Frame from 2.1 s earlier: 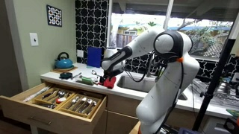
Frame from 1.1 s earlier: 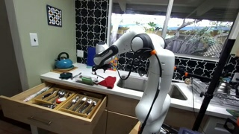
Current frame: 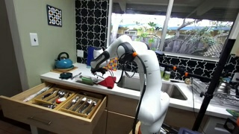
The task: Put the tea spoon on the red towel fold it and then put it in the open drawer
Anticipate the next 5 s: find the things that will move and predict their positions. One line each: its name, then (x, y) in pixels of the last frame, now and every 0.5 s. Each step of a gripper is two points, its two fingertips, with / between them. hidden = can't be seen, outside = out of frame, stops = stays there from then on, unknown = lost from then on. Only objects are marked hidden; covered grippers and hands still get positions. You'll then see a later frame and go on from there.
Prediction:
metal teaspoon: (96, 82) (96, 82) (96, 82) (97, 80) (102, 78) (110, 78) (110, 82) (109, 82) (109, 82) (109, 82) hidden
gripper: (102, 76)/(95, 75) (102, 78)/(94, 78) (99, 79)/(94, 79) (97, 79)/(97, 79) (103, 75)/(102, 75) (112, 77)/(111, 77) (112, 81)/(110, 82) (108, 81)/(101, 81) (105, 83)/(99, 82) (102, 81)/(101, 81) (100, 76)/(100, 76)

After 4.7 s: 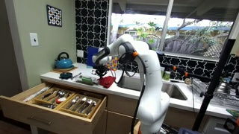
gripper: (101, 79)/(101, 78) (101, 75)/(100, 75) (106, 78)/(105, 78) (108, 81)/(108, 81) (111, 81)/(106, 81) (115, 80)/(108, 81) (118, 80)/(111, 81) (117, 74)/(110, 74) (110, 76)/(102, 75) (103, 79)/(96, 78) (100, 80)/(94, 79)

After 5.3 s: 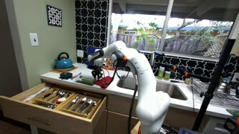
gripper: (98, 81)/(96, 80) (98, 80)/(98, 80) (101, 77)/(101, 77) (107, 78)/(106, 78) (110, 82)/(110, 82) (113, 83)/(110, 84) (117, 82)/(112, 84) (119, 79)/(114, 81) (117, 75)/(111, 76) (114, 80)/(107, 81) (112, 83)/(105, 83)

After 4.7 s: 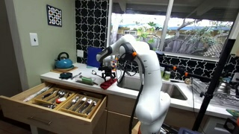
red towel: (108, 83) (109, 83) (109, 83) (109, 83) (108, 81) (106, 79) (103, 77) (100, 82) (96, 88) (92, 94) (88, 102)
gripper: (113, 82)/(106, 82) (112, 84)/(105, 83) (110, 85)/(107, 84) (109, 84)/(108, 84) (107, 79)/(106, 79) (104, 76)/(103, 76) (103, 76)/(102, 76) (103, 76)/(102, 76) (97, 81)/(96, 81) (92, 92)/(91, 92) (88, 101)/(87, 101)

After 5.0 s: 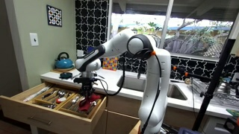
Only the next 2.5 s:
red towel: (88, 102) (88, 104) (88, 106) (86, 107) (85, 107) (84, 106)
gripper: (88, 101)/(87, 101) (88, 104)/(86, 104) (87, 103)/(85, 103) (86, 105)/(85, 105) (87, 105)/(81, 104) (86, 99)/(77, 97)

